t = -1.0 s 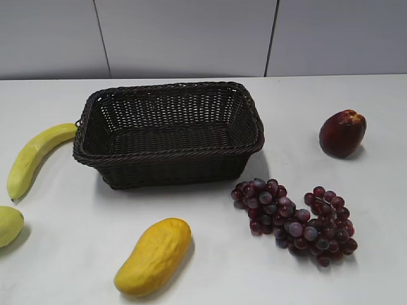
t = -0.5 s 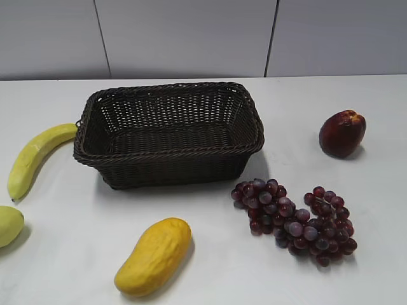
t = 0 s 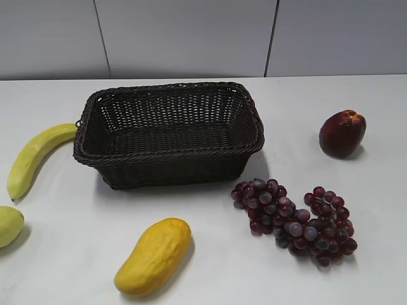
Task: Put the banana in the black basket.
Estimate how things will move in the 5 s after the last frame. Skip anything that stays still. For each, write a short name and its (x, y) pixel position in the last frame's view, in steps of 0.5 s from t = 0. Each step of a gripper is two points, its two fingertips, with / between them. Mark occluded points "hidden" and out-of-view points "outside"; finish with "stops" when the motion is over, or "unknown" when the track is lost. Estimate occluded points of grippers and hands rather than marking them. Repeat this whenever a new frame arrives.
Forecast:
yellow banana: (36, 156) (36, 156) (36, 156) (36, 156) (36, 156) (36, 156) (37, 157) (35, 142) (30, 91) (92, 49) (150, 54)
robot's left gripper: outside outside outside outside outside/(24, 136) (5, 141)/(42, 148) (16, 154)/(49, 161) (20, 155)/(41, 161) (2, 98)/(26, 103) (70, 39)/(93, 48) (145, 32)/(158, 54)

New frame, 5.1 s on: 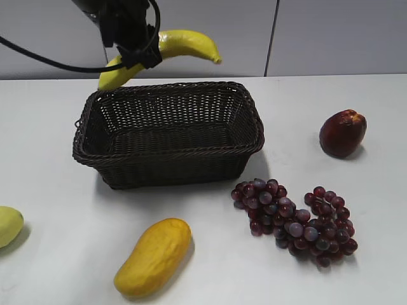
yellow banana: (159, 55) (171, 139) (159, 140) stops
robot's left gripper: (146, 40)/(158, 61) (152, 75)/(165, 104) (123, 39)/(150, 69) (1, 10)/(39, 26) outside outside outside stops

